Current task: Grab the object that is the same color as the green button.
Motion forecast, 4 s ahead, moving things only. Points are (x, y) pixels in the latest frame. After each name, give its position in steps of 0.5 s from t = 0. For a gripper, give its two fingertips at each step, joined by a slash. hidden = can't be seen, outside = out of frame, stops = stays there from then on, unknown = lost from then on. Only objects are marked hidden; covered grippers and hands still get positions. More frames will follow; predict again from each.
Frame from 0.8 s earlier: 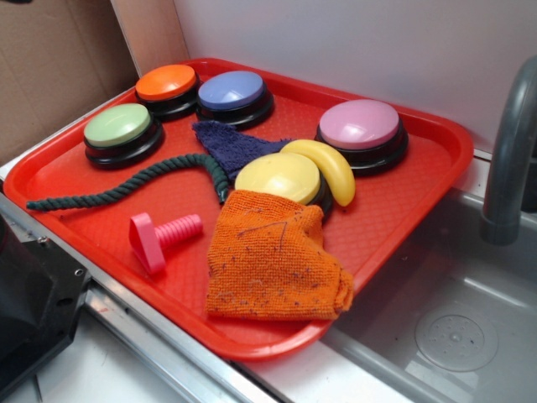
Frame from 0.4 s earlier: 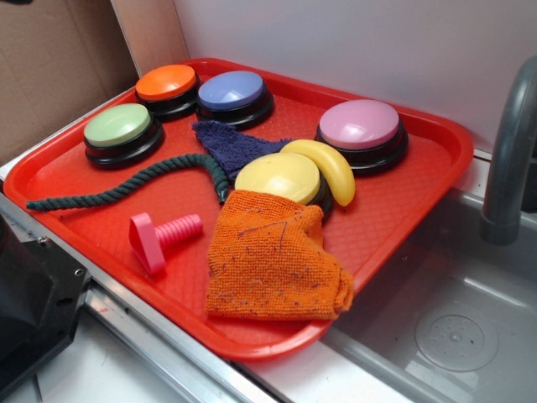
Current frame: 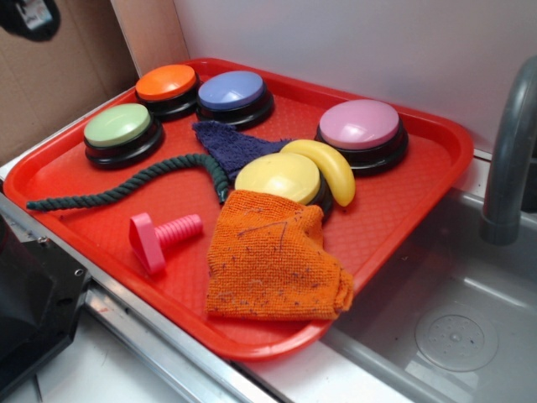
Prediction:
dark green rope: (139, 179) (139, 179) (139, 179) (139, 179) (139, 179) (140, 180) (151, 136) (165, 80) (179, 23)
robot's right gripper: (12, 24)/(49, 36) (61, 85)/(95, 97) (78, 146)/(118, 160) (79, 173)/(121, 189) (94, 190)/(133, 205) (113, 199)/(138, 210) (121, 199)/(135, 204) (140, 120)/(154, 123) (152, 22)/(166, 24)

